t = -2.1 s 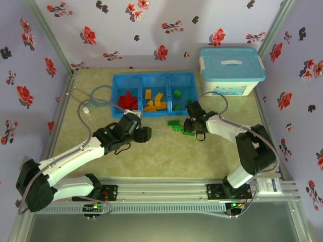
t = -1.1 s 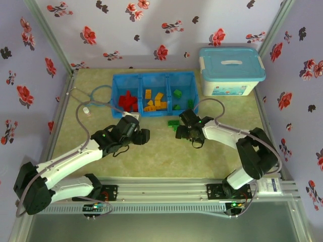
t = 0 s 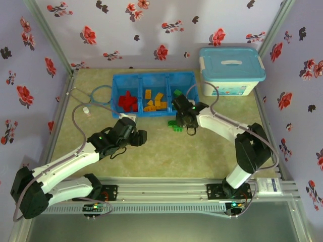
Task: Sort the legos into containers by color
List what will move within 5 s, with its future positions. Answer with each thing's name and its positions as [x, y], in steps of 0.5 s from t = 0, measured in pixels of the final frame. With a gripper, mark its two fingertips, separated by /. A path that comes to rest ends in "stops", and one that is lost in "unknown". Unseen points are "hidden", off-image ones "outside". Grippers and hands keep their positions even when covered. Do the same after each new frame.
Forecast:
green lego brick: [178, 129] [178, 129] [178, 129] hidden hidden hidden hidden hidden [182, 106] hidden hidden
robot's left gripper: [132, 132]/[144, 134] [134, 138]/[146, 140] [152, 130]/[166, 132] [170, 126]/[183, 129] [173, 126]/[184, 128] [175, 126]/[182, 128] [180, 98]/[188, 100] [174, 93]/[187, 97] [160, 92]/[175, 95] [122, 125]/[137, 126] [109, 141]/[124, 140]
robot's right gripper: [182, 122]/[188, 122] [176, 100]/[189, 101] [184, 96]/[201, 99] [198, 116]/[215, 120] [201, 119]/[218, 124] [203, 120]/[219, 125] [203, 121]/[219, 127] [202, 123]/[218, 129] [192, 127]/[208, 131] [172, 120]/[189, 121] [170, 122]/[185, 122]

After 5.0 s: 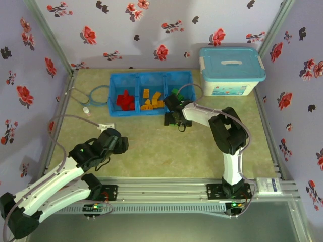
green lego brick: [175, 122] hidden hidden [175, 95] stops
robot's left gripper: [109, 141]/[124, 140] [109, 142]/[123, 140] [107, 140]/[122, 139] [106, 136]/[121, 134] [97, 120]/[118, 120] [93, 123]/[113, 125] [92, 128]/[110, 129] [81, 129]/[101, 125] [79, 127]/[97, 122] [76, 124]/[95, 118] [81, 121]/[99, 116]
robot's right gripper: [170, 122]/[185, 123] [173, 123]/[182, 123] [177, 90]/[187, 90] [172, 85]/[189, 86] [197, 94]/[218, 95] [217, 127]/[237, 129] [224, 129]/[244, 134] [231, 127]/[249, 135] [230, 123]/[247, 131] [227, 117]/[244, 124] [224, 114]/[241, 120]

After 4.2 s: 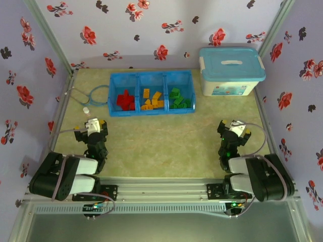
robot's left gripper: [79, 126]/[98, 121] [78, 124]/[96, 118] [86, 118]/[105, 115] [88, 116]/[106, 115] [85, 112]/[103, 110] stops
robot's right gripper: [228, 121]/[245, 129] [225, 114]/[243, 121] [221, 115]/[238, 120] [221, 108]/[239, 113] stops

